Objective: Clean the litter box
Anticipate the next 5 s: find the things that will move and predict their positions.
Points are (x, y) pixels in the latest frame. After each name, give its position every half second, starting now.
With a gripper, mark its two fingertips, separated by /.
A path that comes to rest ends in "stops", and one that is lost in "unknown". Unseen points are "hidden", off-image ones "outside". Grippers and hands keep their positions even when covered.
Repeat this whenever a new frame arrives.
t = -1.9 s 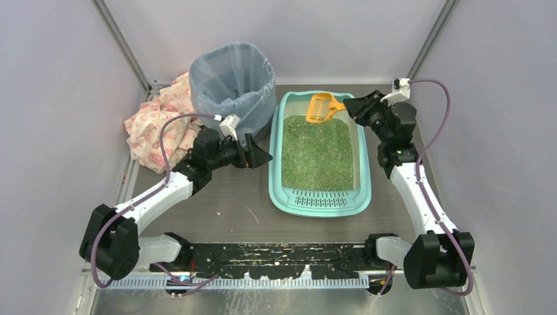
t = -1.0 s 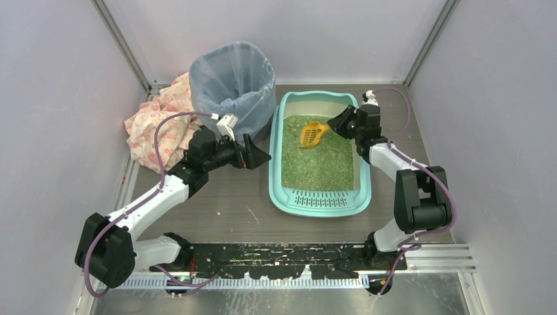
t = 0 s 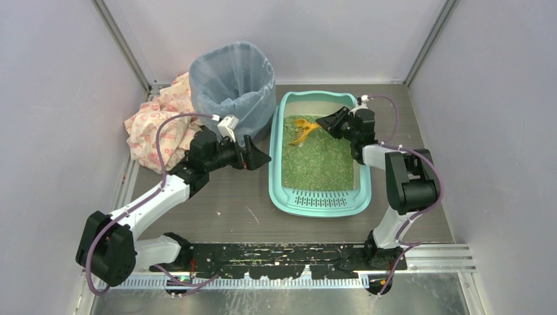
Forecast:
orange slotted litter scoop: (303, 131) (308, 127) (330, 120) (336, 122) (335, 121) (331, 110) (305, 72) (254, 62) (247, 80) (279, 67) (325, 73)
small green litter clump: hidden hidden (319, 115) (326, 118) (331, 118) (326, 108) (300, 72) (252, 70) hidden hidden hidden
robot's right gripper: (318, 120)/(320, 122) (328, 118)/(330, 121) (354, 117)/(355, 119) (359, 123)/(359, 126) (364, 123)/(363, 125) (365, 115)/(364, 118) (340, 63)/(340, 65) (274, 49)/(277, 50) (242, 76)/(247, 73) (279, 59)/(284, 58) (340, 71)/(345, 71)

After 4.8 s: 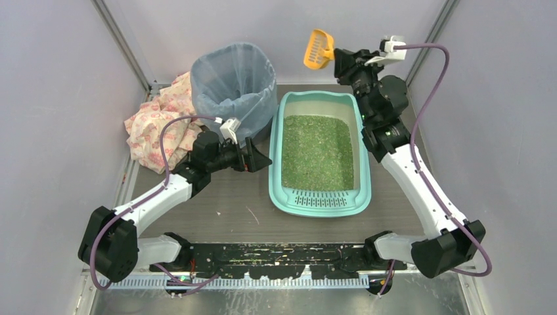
orange slotted litter scoop: (319, 50) (335, 118) (342, 148) (341, 149) (331, 147) (315, 144) (307, 143) (307, 141) (309, 134) (316, 131) (314, 140)
robot's right gripper: (335, 50)/(341, 50) (340, 115)/(345, 115) (342, 129)/(347, 129) (338, 128)/(342, 128) (333, 126)/(338, 127) (321, 126)/(325, 127) (313, 126)/(316, 127) (321, 128)/(323, 129) (329, 121)/(330, 123) (338, 119)/(339, 121) (321, 125)/(325, 126)

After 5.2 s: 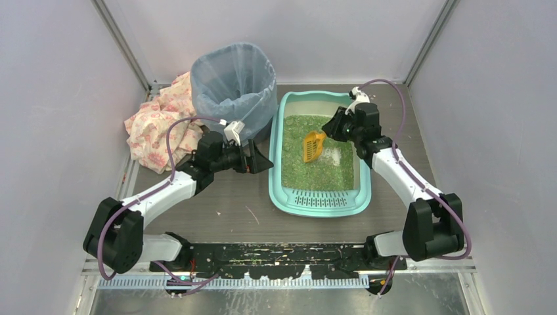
orange slotted litter scoop: (313, 145) (311, 141) (310, 144) (304, 144) (309, 138) (317, 130) (328, 122) (329, 117) (329, 107) (296, 66) (262, 70)
small green litter clump: hidden hidden hidden hidden hidden hidden hidden hidden (323, 115) (291, 76) hidden
robot's right gripper: (323, 128)/(327, 129) (321, 123)/(325, 124) (321, 125)/(325, 126) (312, 129)/(315, 130) (329, 124)/(330, 126) (347, 121)/(348, 123) (357, 118)/(356, 120) (360, 117)/(359, 119) (360, 103)/(359, 106) (327, 57)/(327, 58) (261, 51)/(265, 51)

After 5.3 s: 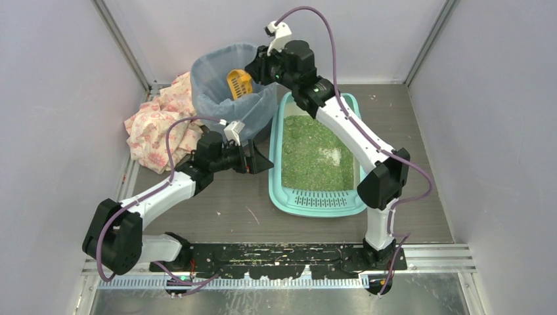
orange slotted litter scoop: (240, 83) (313, 52) (319, 118) (309, 137) (301, 137) (301, 137) (304, 132) (312, 129) (326, 121) stops
small green litter clump: hidden hidden hidden hidden hidden hidden hidden (305, 122) (314, 115) (320, 111) (318, 116)
robot's right gripper: (248, 67)/(252, 66) (336, 32)/(340, 32) (336, 112)/(340, 113) (324, 123)/(327, 125) (311, 124)/(314, 126) (313, 126)/(315, 128) (324, 122)/(326, 124) (334, 121)/(336, 123) (354, 116)/(354, 118) (363, 115)/(362, 117) (356, 119)/(356, 121)

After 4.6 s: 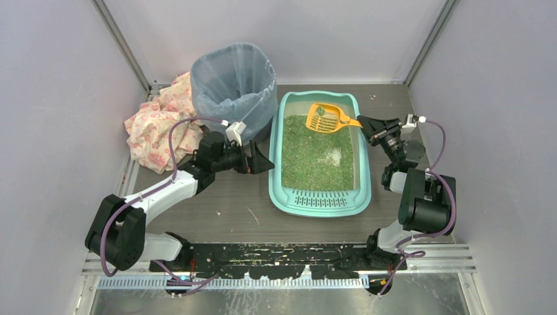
orange slotted litter scoop: (329, 118) (327, 123) (326, 124) (327, 123) (308, 102) (289, 80) (270, 59) (251, 76) (255, 52) (319, 65) (321, 119)
small green litter clump: (320, 111) (318, 117) (316, 120) (321, 119) (300, 101) (279, 82) (258, 63) hidden hidden hidden hidden
robot's right gripper: (359, 116)/(359, 118) (356, 120)/(355, 122) (352, 122)/(352, 124) (355, 120)/(354, 122) (359, 104)/(358, 107) (343, 53)/(343, 56) (292, 41)/(294, 43) (260, 58)/(264, 58) (272, 37)/(276, 36) (350, 65)/(352, 66) (341, 110)/(344, 111)

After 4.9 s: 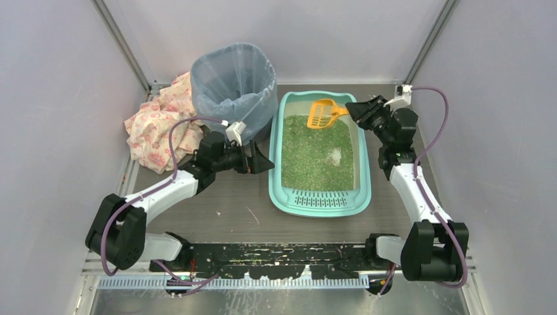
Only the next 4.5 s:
orange slotted litter scoop: (325, 113) (305, 141) (300, 140) (300, 140) (306, 137) (314, 132) (325, 126) stops
robot's right gripper: (347, 104)/(350, 106) (319, 128)/(322, 130) (311, 126)/(314, 128) (315, 127)/(317, 129) (326, 123)/(327, 124) (338, 123)/(339, 125) (352, 117)/(352, 120) (363, 114)/(363, 116) (359, 119)/(359, 121) (358, 121)/(358, 124)

